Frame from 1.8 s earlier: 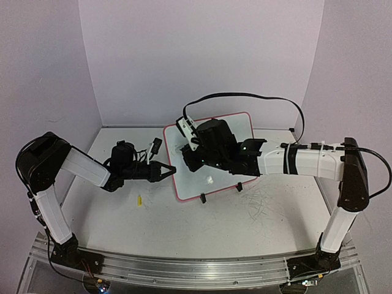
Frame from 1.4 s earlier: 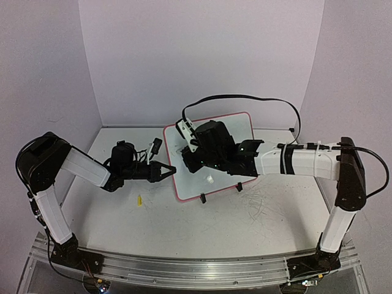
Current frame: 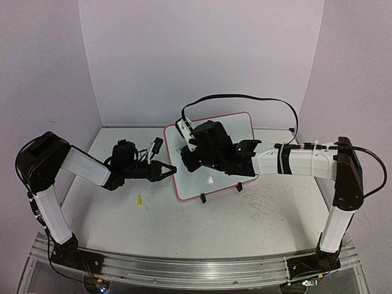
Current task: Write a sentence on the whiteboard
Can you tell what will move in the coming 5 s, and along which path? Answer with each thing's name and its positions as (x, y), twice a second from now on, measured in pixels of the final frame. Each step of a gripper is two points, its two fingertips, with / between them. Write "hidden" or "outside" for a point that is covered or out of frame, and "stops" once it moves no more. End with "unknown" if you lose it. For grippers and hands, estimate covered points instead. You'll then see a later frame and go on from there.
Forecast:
yellow-tipped marker: (185, 151) (185, 153) (185, 154) (184, 156) (186, 162) (188, 160) (189, 155) (188, 154) (188, 154) (190, 158) (190, 159)
robot's right gripper: (184, 150)/(186, 149) (183, 151)/(185, 150) (183, 156)/(185, 155) (183, 157)/(185, 156) (184, 163)/(186, 162) (185, 163)/(187, 162) (188, 156)/(190, 155) (186, 154)/(188, 153) (186, 154)/(187, 153) (188, 158)/(190, 157) (188, 159)/(190, 158)

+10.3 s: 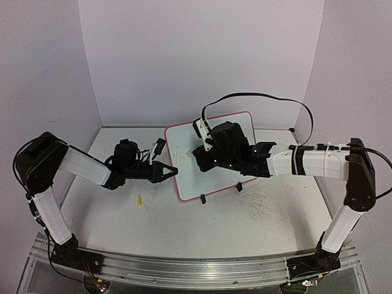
yellow-tipped marker: (196, 152) (196, 152) (196, 153) (196, 157) (197, 160) (198, 157) (198, 152) (200, 152) (205, 146) (210, 139) (219, 140)
robot's right gripper: (194, 153)/(196, 152) (194, 152)/(196, 151) (194, 153)/(196, 152) (194, 160)/(196, 159) (195, 163)/(197, 162) (196, 156)/(198, 155) (197, 151)/(198, 150) (196, 157)/(198, 156) (198, 162)/(200, 161) (210, 141)/(211, 140) (219, 140)/(220, 139)

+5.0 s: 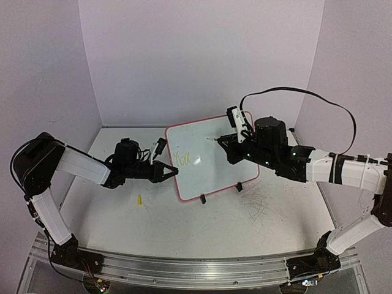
yellow-tipped marker: (219, 140) (213, 147) (201, 155) (204, 154) (204, 151) (202, 151) (203, 151) (206, 142) (205, 150) stops
robot's right gripper: (219, 140)/(220, 139) (213, 147)/(215, 146) (202, 155)/(203, 154) (204, 152)/(205, 152) (203, 151)/(204, 150) (201, 150)/(203, 150) (202, 151)/(204, 150) (208, 139)/(210, 138) (205, 150)/(206, 149) stops

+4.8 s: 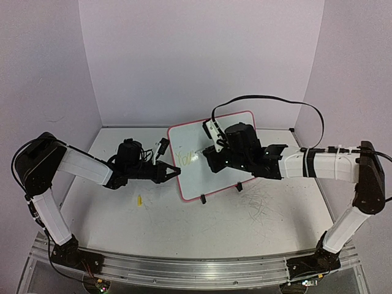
yellow-tipped marker: (205, 152) (205, 153) (205, 153) (206, 155) (206, 159) (206, 160) (207, 156) (208, 152) (209, 152) (209, 154) (210, 155)
robot's right gripper: (204, 152)/(206, 151) (204, 153)/(206, 152) (204, 152)/(206, 151) (204, 152)/(206, 152) (205, 161)/(207, 160) (205, 161)/(207, 160) (206, 156)/(207, 155) (206, 152)/(208, 151) (209, 150)/(211, 150) (208, 154)/(210, 153) (208, 155)/(210, 155)

